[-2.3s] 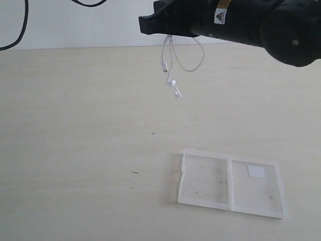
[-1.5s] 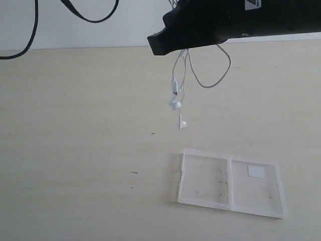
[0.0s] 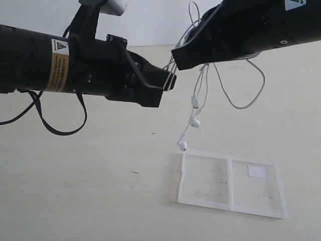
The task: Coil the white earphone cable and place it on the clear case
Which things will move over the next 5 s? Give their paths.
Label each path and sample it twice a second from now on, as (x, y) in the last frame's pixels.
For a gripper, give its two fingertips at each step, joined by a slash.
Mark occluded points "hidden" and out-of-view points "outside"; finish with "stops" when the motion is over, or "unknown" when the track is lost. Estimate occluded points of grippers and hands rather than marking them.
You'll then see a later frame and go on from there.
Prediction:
white earphone cable: (207, 78) (207, 78) (208, 78) (207, 81) (205, 84) (216, 84) (221, 92) (238, 110) (248, 133) (249, 151) (246, 168)
left gripper: (174, 85)/(175, 77) (182, 115)/(185, 107) (182, 111)/(185, 104) (184, 105)/(186, 97) (186, 97)/(188, 89) (180, 78)/(182, 69) (175, 61)/(177, 51) outside outside outside outside
right gripper: (197, 50)/(200, 45) (201, 51)/(204, 46) (203, 53)/(206, 48) (201, 58)/(204, 53) (199, 63)/(202, 58) (216, 66)/(219, 61) (226, 72)/(230, 67) (247, 91)/(250, 87) (258, 118)/(261, 114) (256, 137)/(259, 133) (247, 156)/(251, 153)

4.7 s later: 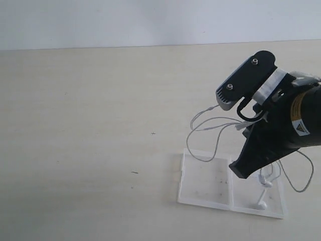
white earphone cable: (249, 155) (245, 176) (241, 188) (240, 188) (238, 189) (240, 198) (237, 203) (233, 201) stops
right gripper: (253, 142)/(257, 138) (243, 166)/(247, 162) (235, 183)/(239, 180) (227, 183)/(242, 179) (223, 186)/(247, 185) (221, 196)/(248, 199) (213, 181)/(243, 196) (209, 146)/(242, 160) (218, 135)/(253, 156) (227, 154)/(260, 183) (234, 169)/(266, 205)

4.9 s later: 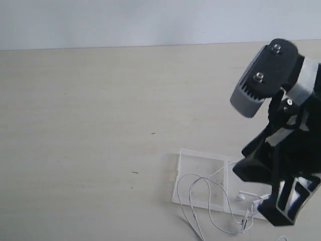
right gripper: (234, 169)/(266, 205) outside outside outside outside outside (219, 228)/(243, 238) (200, 234)/(230, 239) (183, 238)/(217, 240) (179, 236)/(211, 240) (181, 234)/(204, 237)

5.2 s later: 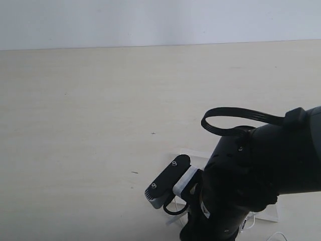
white earphone cable: (232, 201) (233, 201) (233, 202) (234, 201) (235, 201) (234, 197) (234, 195) stops
right gripper: (183, 233)/(202, 236) (187, 232)/(201, 233) (192, 230)/(200, 230) (198, 216)/(203, 216) (205, 185)/(210, 185) (202, 167)/(207, 167) (194, 165)/(209, 172) (186, 166)/(214, 181) (233, 130)/(265, 153) outside outside

